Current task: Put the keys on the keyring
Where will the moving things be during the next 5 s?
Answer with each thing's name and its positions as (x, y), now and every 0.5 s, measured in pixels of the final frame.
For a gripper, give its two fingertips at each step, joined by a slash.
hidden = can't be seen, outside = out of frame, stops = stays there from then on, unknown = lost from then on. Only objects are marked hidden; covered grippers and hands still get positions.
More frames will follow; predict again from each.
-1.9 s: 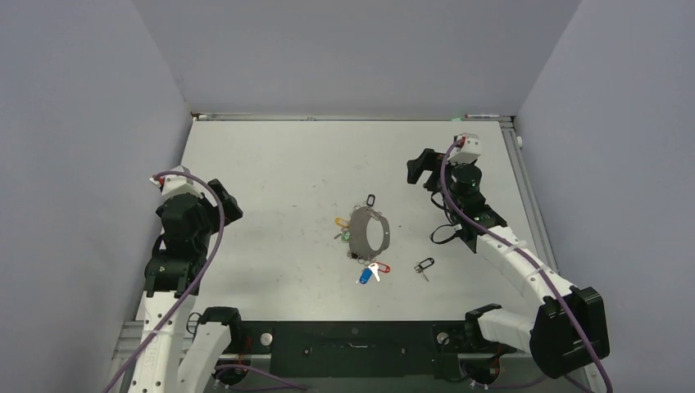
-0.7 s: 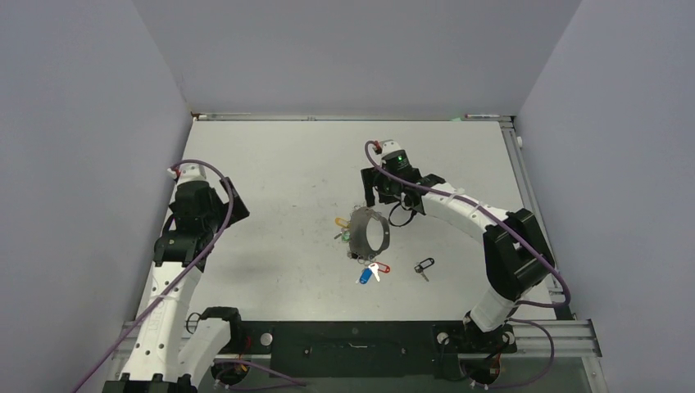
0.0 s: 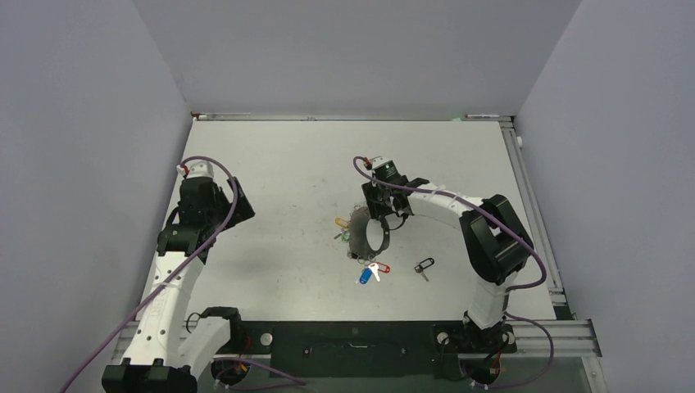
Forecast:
large metal keyring with tagged keys: (368, 235) (368, 235) (368, 236) (368, 237) (368, 237) (368, 237) (362, 238) (353, 239) (365, 193) (372, 190) (369, 206)
robot's left gripper: (216, 221)/(249, 207) (217, 220)/(250, 207) (218, 220)/(251, 207) (218, 220)/(251, 207) (219, 220)/(252, 207) (219, 220)/(252, 207) (219, 220)/(252, 207) (219, 220)/(252, 207) (219, 220)/(252, 207) (224, 217)/(257, 205) (265, 208)/(297, 210)
robot's right gripper: (372, 213)/(384, 209) (375, 213)/(380, 211) (374, 219)/(380, 217) (373, 219)/(381, 216) (374, 222)/(382, 218) (377, 221)/(381, 220) (377, 225)/(380, 224) (364, 215)/(366, 215) (363, 174)/(365, 174) (372, 188)/(373, 188) (374, 182)/(376, 183)

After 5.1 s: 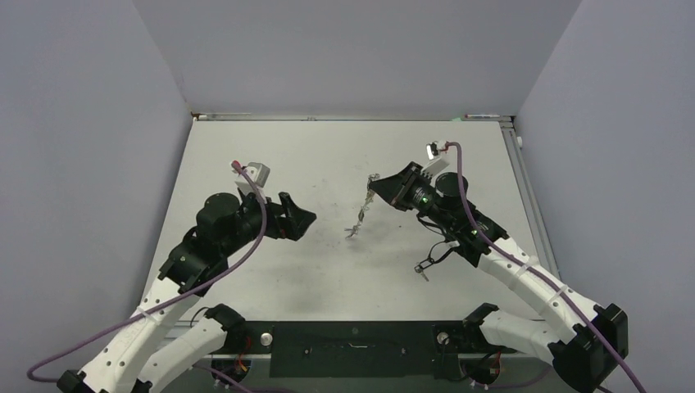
large metal keyring with tagged keys: (363, 207) (357, 220) (363, 226) (355, 224) (359, 224) (355, 218) (356, 210) (357, 205) (358, 220) (361, 236) (357, 256)
robot's left gripper: (285, 208)/(314, 215) (336, 204)/(366, 226) (336, 193)/(360, 214) (337, 187)/(362, 209) (344, 186)/(369, 207) (348, 187)/(371, 205) (348, 184)/(368, 198) (357, 190)/(359, 191) (354, 198)/(357, 200) (361, 226)/(363, 229) (359, 248)/(360, 251)
robot's right gripper: (370, 184)/(372, 185) (359, 192)/(361, 193) (359, 193)/(361, 194) (357, 193)/(359, 194) (358, 191)/(360, 192) (358, 191)/(360, 192) (358, 191)/(361, 192) (360, 188)/(362, 189) (366, 179)/(379, 182) (374, 203)/(392, 182) (372, 244)/(383, 209)

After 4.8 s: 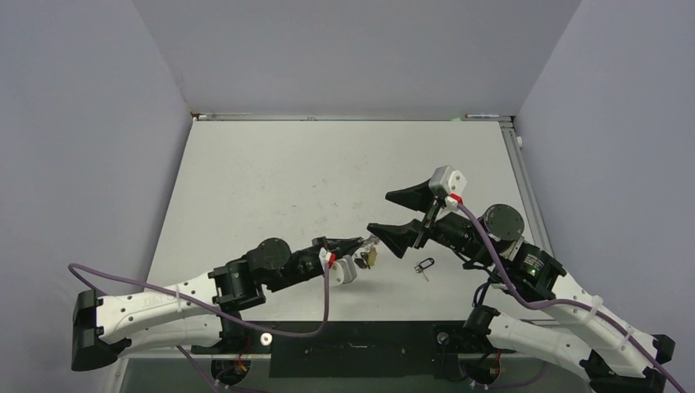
large metal keyring with tagged keys: (359, 248) (352, 270) (348, 279) (347, 281) (347, 279) (347, 276) (347, 270) stops
robot's left gripper: (361, 238)/(362, 241) (355, 263)/(356, 267) (347, 271)/(348, 275) (346, 277)/(346, 281) (345, 276)/(345, 280) (345, 272)/(345, 276) (345, 258)/(347, 273) (345, 255)/(348, 268) (347, 258)/(349, 265) (349, 262)/(349, 266) (347, 270)/(347, 273)
robot's right gripper: (368, 225)/(385, 194) (377, 267)/(379, 231) (361, 275)/(359, 257) (347, 285)/(345, 275) (347, 285)/(347, 270) (346, 279)/(346, 273) (352, 267)/(352, 261) (352, 266)/(353, 260) (352, 268)/(353, 262) (353, 267)/(354, 261) (358, 259)/(365, 234)

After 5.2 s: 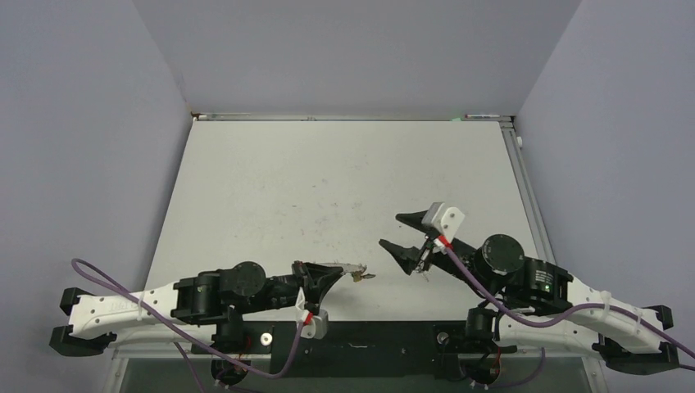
large metal keyring with tagged keys: (342, 269) (328, 261) (325, 250) (325, 254) (326, 257) (327, 260) (329, 264) stops
robot's left gripper: (342, 269)/(342, 272) (338, 264)/(338, 267) (326, 252)/(327, 254) (328, 258)/(329, 260) (333, 263)/(333, 265) (334, 264)/(335, 267) (336, 268)/(336, 270) stops
robot's right gripper: (378, 239)/(393, 215) (382, 215)/(417, 206) (401, 214)/(429, 214) (412, 235)/(435, 238) (419, 238)/(441, 245) (422, 256)/(432, 258) (412, 259)/(424, 260) (412, 263)/(423, 264) (414, 264)/(421, 264) (408, 263)/(411, 263) (386, 268)/(397, 266)

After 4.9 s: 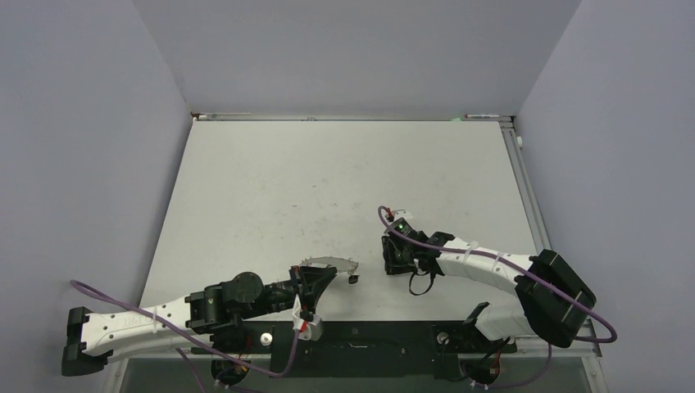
large metal keyring with tagged keys: (329, 267) (329, 267) (329, 268) (329, 268) (329, 268) (329, 268) (328, 266) (319, 255) (313, 248) (316, 251) (318, 253)
key with black tag: hidden hidden hidden hidden hidden (395, 271) (371, 263) (359, 262) (357, 264) (354, 258) (361, 250)
robot's left gripper: (336, 269)/(336, 272) (336, 270)/(336, 273) (336, 271)/(336, 274) (336, 272)/(336, 274) (336, 272)/(336, 274) (335, 271)/(336, 273) (334, 269)/(334, 272) (326, 262)/(327, 264) (312, 250)/(313, 252) (316, 253)/(317, 255) (319, 254)/(320, 256)
robot's right gripper: (386, 268)/(396, 266) (384, 270)/(392, 267) (388, 269)/(397, 266) (389, 268)/(395, 266) (389, 268)/(393, 267) (387, 264)/(389, 263) (374, 243)/(377, 241) (363, 250)/(378, 242) (357, 262)/(370, 250) (358, 256)/(360, 254) (359, 244)/(361, 242)

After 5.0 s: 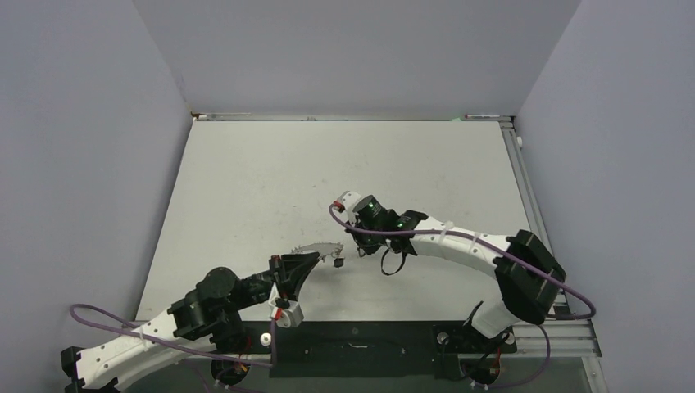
key with black tag: (361, 250) (365, 241) (356, 253) (347, 264) (339, 269) (340, 265) (339, 264) (337, 266) (337, 267) (335, 268) (331, 269)
robot's right gripper: (359, 245)/(361, 243) (364, 236)/(366, 233) (360, 252)/(361, 248) (345, 261)/(347, 258) (338, 265)/(340, 262) (337, 259)/(339, 257) (337, 257)/(339, 255) (334, 260)/(336, 258) (333, 260)/(335, 258) (330, 263)/(332, 261) (327, 267)/(329, 265)

